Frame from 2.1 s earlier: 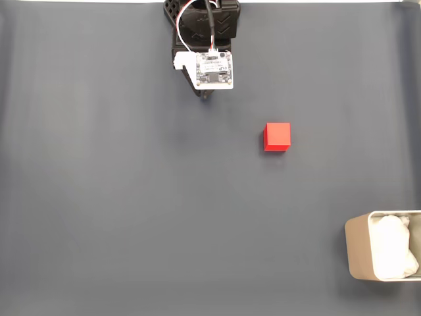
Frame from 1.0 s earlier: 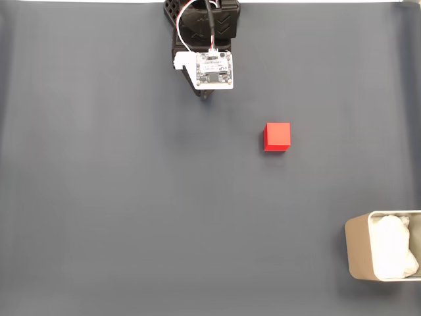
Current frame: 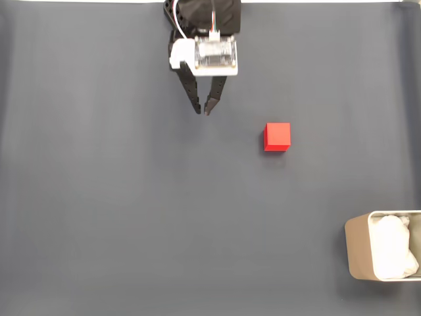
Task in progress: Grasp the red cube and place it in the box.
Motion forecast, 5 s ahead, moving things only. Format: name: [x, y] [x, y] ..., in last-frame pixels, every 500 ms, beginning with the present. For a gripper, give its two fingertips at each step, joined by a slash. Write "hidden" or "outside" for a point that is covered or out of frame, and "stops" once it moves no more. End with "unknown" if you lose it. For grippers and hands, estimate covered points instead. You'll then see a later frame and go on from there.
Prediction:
gripper: [231, 114]/[231, 114] [242, 126]/[242, 126] [253, 130]/[253, 130] [290, 116]/[290, 116] [302, 100]/[303, 99] [296, 103]/[314, 91] [291, 107]/[318, 88] [284, 118]/[321, 95] [280, 126]/[320, 102] [278, 127]/[317, 104] [278, 130]/[316, 106]

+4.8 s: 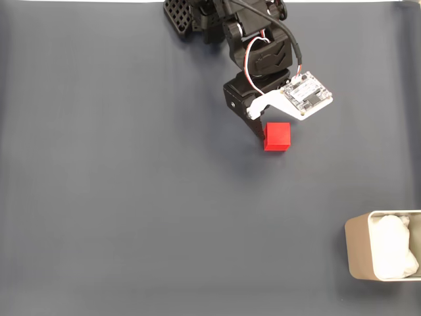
red cube: [277, 136] [278, 137] [281, 137] [286, 136] [290, 135] [293, 135] [295, 136] [327, 150] [359, 163] [384, 193] [399, 215]
gripper: [278, 129]/[317, 106] [276, 130]/[315, 107] [282, 132]/[321, 108] [289, 132]/[328, 107] [292, 130]/[329, 106] [291, 130]/[305, 121] [296, 131]/[309, 122] [327, 139]/[343, 128] [360, 158]/[377, 147] [388, 185]/[406, 174] [409, 212]/outside

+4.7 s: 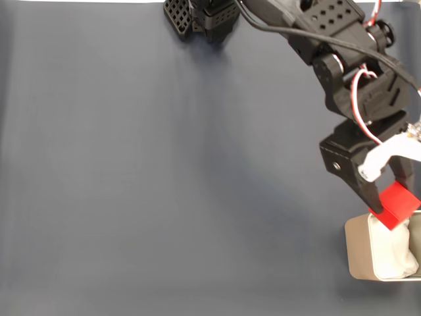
red cube: [395, 205] [402, 222] [407, 236] [409, 240] [411, 243] [407, 242] [396, 241] [385, 240] stops
gripper: [396, 196]/[415, 185] [415, 219]/outside [411, 225]/outside [418, 231]/outside [420, 233]/outside [420, 232]/outside outside outside [406, 246]/[408, 245] [294, 227]/[294, 227] [247, 141]/[247, 141]

